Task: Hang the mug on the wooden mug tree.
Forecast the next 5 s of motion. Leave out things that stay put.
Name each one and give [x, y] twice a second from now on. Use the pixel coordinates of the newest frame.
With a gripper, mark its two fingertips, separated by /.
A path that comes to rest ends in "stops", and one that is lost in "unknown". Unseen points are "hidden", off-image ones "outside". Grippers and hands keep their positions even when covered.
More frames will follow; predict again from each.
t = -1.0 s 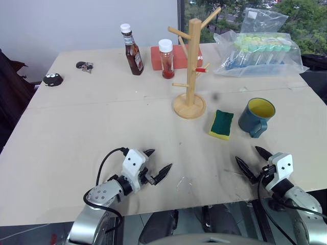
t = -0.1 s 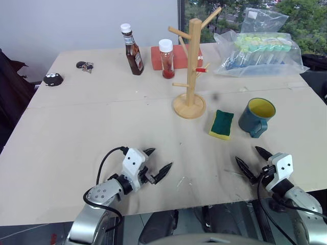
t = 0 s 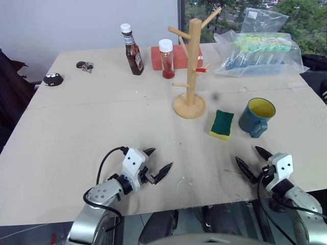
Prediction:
blue mug with yellow interior: [257, 117] [257, 117] [257, 117] [257, 117] [257, 117] [257, 117] [257, 117] [257, 117] [257, 117] [251, 109] [241, 95]
green and yellow sponge: [222, 125] [222, 125] [222, 125] [220, 124] [256, 81] [304, 119] [319, 138] stops
left gripper: [156, 148]/[173, 162] [160, 139]/[175, 158] [157, 136]/[170, 159] [162, 123]/[175, 148] [183, 107]/[195, 138] [212, 113]/[222, 142] [221, 115]/[231, 143] [207, 120]/[216, 146] [206, 121]/[215, 148] [197, 116]/[209, 140] [180, 108]/[197, 128]
right gripper: [235, 156]/[255, 146] [219, 154]/[235, 136] [205, 136]/[222, 120] [212, 130]/[223, 122] [246, 87]/[255, 83] [295, 121]/[304, 116] [304, 128]/[322, 126] [256, 136]/[279, 133] [247, 134]/[269, 131] [248, 119]/[263, 114] [247, 95]/[255, 89]

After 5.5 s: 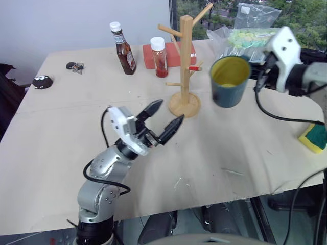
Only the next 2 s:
blue mug with yellow interior: [230, 81] [209, 81] [204, 83] [204, 87] [201, 87]
left gripper: [163, 100]/[184, 115] [150, 99]/[173, 112] [151, 99]/[175, 113] stops
right gripper: [246, 71]/[247, 64] [222, 68]/[223, 61] [216, 69]/[216, 63] [212, 74]/[214, 66] [213, 68]/[224, 48]

